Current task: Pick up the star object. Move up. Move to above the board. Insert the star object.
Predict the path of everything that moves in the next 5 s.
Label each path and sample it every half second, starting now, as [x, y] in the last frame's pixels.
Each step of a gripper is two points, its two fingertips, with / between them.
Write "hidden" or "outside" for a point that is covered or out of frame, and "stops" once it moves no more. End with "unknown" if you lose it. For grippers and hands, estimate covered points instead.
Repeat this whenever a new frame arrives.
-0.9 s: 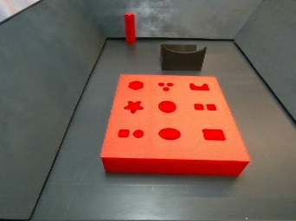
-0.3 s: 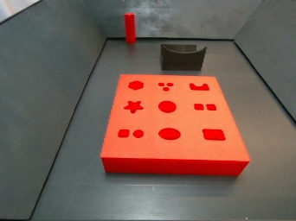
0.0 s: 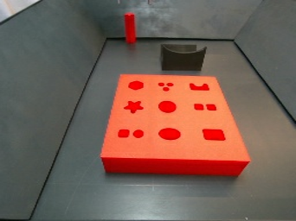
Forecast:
red star peg: [130, 28] [130, 28] [130, 28] [130, 28] [133, 28] [134, 28] [134, 24] [135, 15] [137, 3] hidden hidden
gripper: [150, 4]/[123, 4] [145, 9]/[121, 10] [144, 15]/[122, 17] [145, 21]/[123, 22] [138, 24]/[129, 24] [139, 23]/[129, 23] [140, 22]/[130, 23] [140, 9]/[129, 10] outside outside outside

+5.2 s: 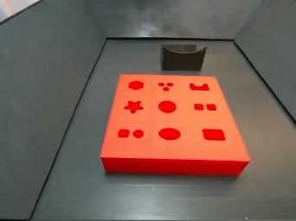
red star peg: hidden hidden hidden hidden hidden [140, 0] [138, 12] [134, 33] [134, 56] [137, 79] [136, 87]
gripper: outside outside outside outside outside outside outside [148, 15]/[122, 13] [149, 50]/[127, 49] [150, 76]/[129, 74] [149, 84]/[129, 82]

